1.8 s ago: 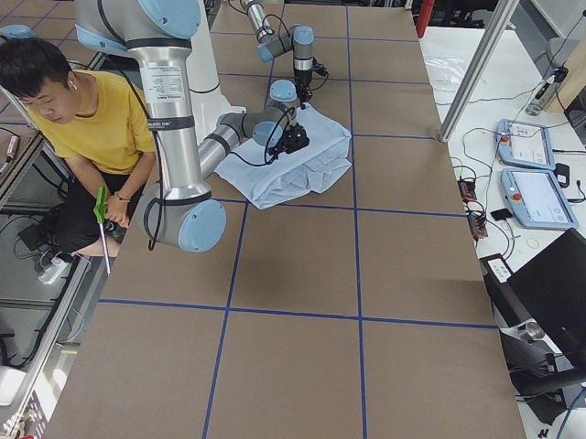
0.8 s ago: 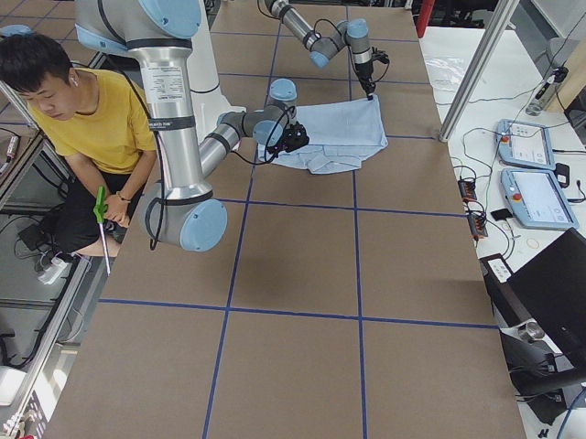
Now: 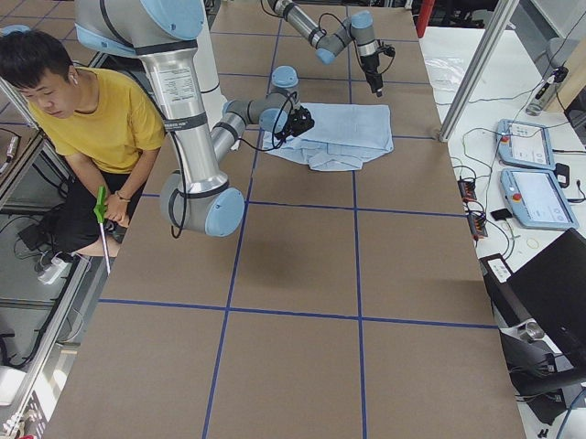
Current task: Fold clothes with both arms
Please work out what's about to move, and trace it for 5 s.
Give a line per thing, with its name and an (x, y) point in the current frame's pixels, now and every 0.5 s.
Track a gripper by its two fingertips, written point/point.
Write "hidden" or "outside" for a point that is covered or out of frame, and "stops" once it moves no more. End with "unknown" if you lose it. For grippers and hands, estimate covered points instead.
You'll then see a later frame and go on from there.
robot's left gripper: (374, 93)/(378, 96) (356, 70)/(359, 73) (352, 60)/(353, 64) (352, 58)/(353, 62) (352, 58)/(353, 62) (351, 58)/(353, 62) (351, 57)/(352, 61) (351, 56)/(352, 60) (349, 55)/(350, 59) stops
robot's right gripper: (304, 130)/(285, 141) (290, 120)/(277, 134) (282, 123)/(280, 137) (286, 128)/(288, 139) (290, 135)/(294, 144) (293, 139)/(298, 147) (290, 150)/(294, 159) (283, 154)/(287, 163) (279, 139)/(272, 151) (276, 136)/(262, 148) (278, 141)/(262, 150)

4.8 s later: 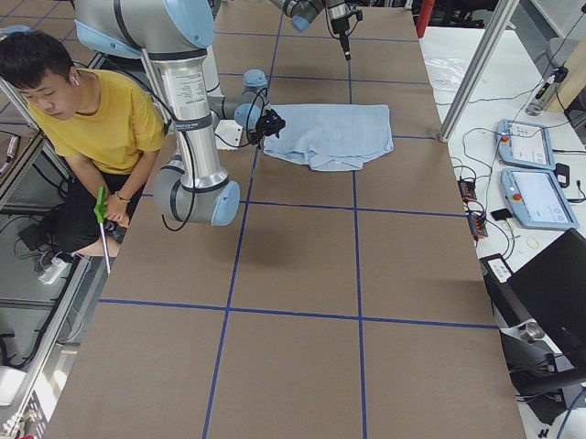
robot's left gripper: (347, 58)/(348, 61) (346, 58)/(348, 61) (345, 58)/(348, 61) (346, 58)/(348, 60) (346, 58)/(349, 60) (341, 60)/(344, 62) (308, 81)/(315, 82) (279, 96)/(287, 101) (265, 103)/(272, 108) (263, 106)/(269, 111) (266, 109)/(266, 109)
robot's right gripper: (277, 139)/(260, 148) (278, 144)/(263, 151) (277, 145)/(262, 152) (276, 146)/(262, 152) (269, 149)/(268, 149) (266, 146)/(266, 146) (264, 147)/(264, 147) (262, 146)/(262, 146) stops

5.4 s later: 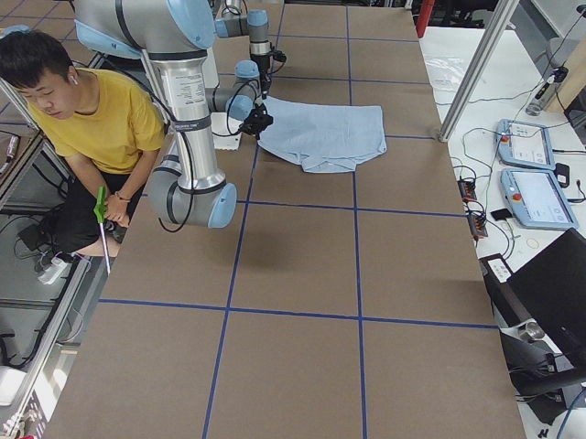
light blue shirt: (322, 135) (323, 135) (323, 135) (328, 136) (334, 137) (339, 137) stops
robot's left gripper: (264, 100)/(264, 100) (260, 88)/(260, 88) (284, 81)/(284, 81) (314, 84)/(314, 84) (337, 92)/(337, 92) (359, 100)/(359, 100) (367, 102)/(367, 102) (367, 103)/(369, 104) (371, 98)/(375, 99) (368, 76)/(370, 77) (366, 36)/(365, 38)
robot's right gripper: (258, 139)/(258, 139) (255, 129)/(255, 129) (274, 125)/(274, 125) (308, 129)/(308, 129) (341, 137)/(341, 137) (359, 143)/(359, 143) (369, 145)/(369, 145) (372, 147)/(370, 148) (384, 141)/(370, 148) (382, 158)/(366, 171) (384, 187)/(373, 206)

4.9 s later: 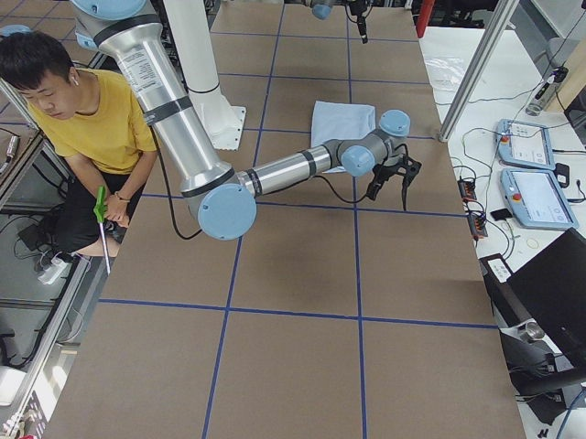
robot's left gripper: (365, 43)/(365, 45) (369, 8)/(366, 12) outside outside outside outside outside outside outside outside outside
robot's right gripper: (384, 181)/(372, 199) (371, 219)/(367, 242) (342, 251)/(341, 279) (315, 265)/(313, 294) (308, 269)/(308, 300) stops

